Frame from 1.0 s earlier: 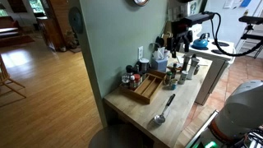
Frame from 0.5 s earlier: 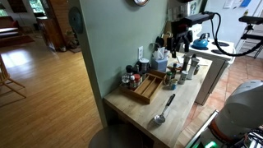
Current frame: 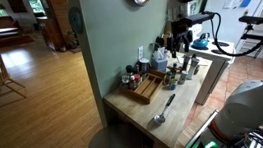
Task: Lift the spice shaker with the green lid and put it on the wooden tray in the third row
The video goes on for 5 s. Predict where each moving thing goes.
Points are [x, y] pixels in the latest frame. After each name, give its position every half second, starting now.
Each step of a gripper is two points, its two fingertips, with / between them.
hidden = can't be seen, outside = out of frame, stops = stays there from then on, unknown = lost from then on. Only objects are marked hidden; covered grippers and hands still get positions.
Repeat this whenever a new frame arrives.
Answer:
gripper: [187, 52]/[175, 58] [184, 51]/[173, 57] [179, 51]/[169, 56] [177, 59]/[169, 64] [177, 66]/[168, 70] [175, 71]/[167, 74] [173, 72]/[165, 75] [174, 73]/[165, 75] [173, 74]/[166, 76] [172, 74]/[166, 75] [171, 74]/[167, 75]

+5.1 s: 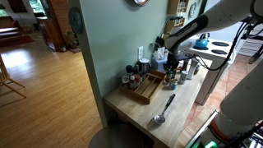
spice shaker with green lid: [168, 77] [168, 69] [159, 66] [153, 67] [149, 69] [148, 71] [148, 72] [147, 73] [146, 74] stops
gripper: [171, 73]/[167, 74] [171, 65]/[167, 66] [162, 61]/[158, 62] [156, 61]/[152, 62] [153, 66]/[149, 66] [152, 67]/[147, 67] [150, 67]/[146, 67] [150, 68]/[145, 68] [149, 69]/[145, 69] [149, 69]/[144, 69] [149, 68]/[143, 68]

